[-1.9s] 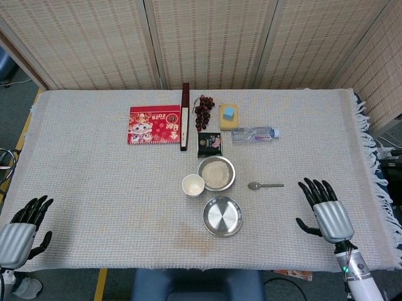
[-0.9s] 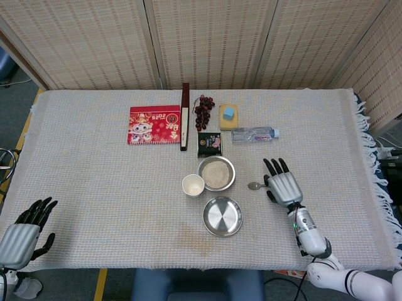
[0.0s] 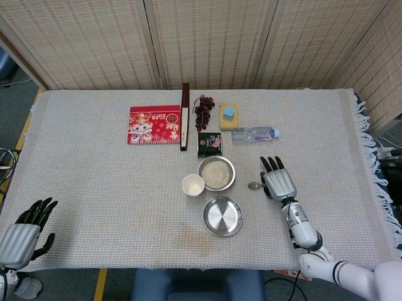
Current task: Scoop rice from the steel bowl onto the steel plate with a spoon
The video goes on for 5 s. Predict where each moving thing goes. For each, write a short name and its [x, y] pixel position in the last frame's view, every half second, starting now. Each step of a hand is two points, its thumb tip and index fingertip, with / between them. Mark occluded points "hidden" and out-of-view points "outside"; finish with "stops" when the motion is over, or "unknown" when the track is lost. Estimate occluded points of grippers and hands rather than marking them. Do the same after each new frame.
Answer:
metal spoon: [266, 186] [266, 186] [267, 186] [267, 186] [267, 186] [267, 184] [266, 181] [265, 176] [252, 164] [237, 163] [230, 169]
right robot hand: [266, 189]/[264, 183] [266, 189]/[264, 184] [266, 189]/[265, 184] [266, 189]/[265, 184] [267, 188]/[265, 183] [266, 187]/[265, 182] [265, 184]/[265, 179] [264, 179]/[263, 174] [250, 168]/[248, 163] [232, 168]/[229, 162] [224, 174]/[221, 168]

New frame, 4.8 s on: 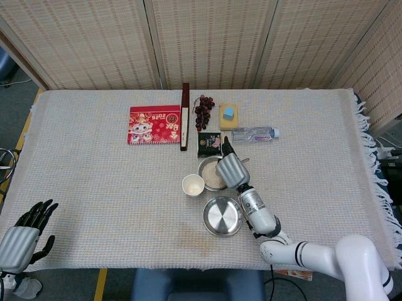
metal spoon: [232, 167] [228, 172] [226, 172] [234, 172] [229, 171] [210, 173] [206, 174] [203, 175] [203, 175] [220, 182] [228, 207]
right robot hand: [226, 172]/[223, 166] [222, 176]/[218, 170] [225, 176]/[221, 169] [233, 176]/[229, 169] [228, 174]/[225, 167] [209, 177]/[205, 170] [202, 178]/[196, 173] [204, 177]/[202, 170] [205, 177]/[205, 170] [220, 185]/[218, 178] [228, 210]/[224, 203]

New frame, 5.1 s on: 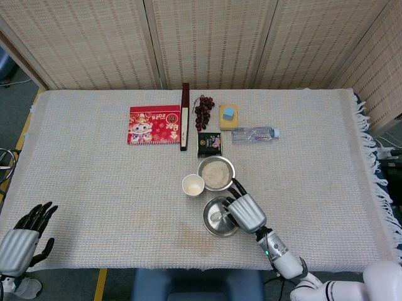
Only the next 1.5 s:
left robot hand: [52, 239]/[57, 206] [52, 239]/[57, 206] [51, 239]/[57, 206] [48, 237]/[50, 203]
right robot hand: [229, 216]/[225, 209] [225, 219]/[218, 211] [229, 220]/[215, 198] [301, 215]/[300, 181]

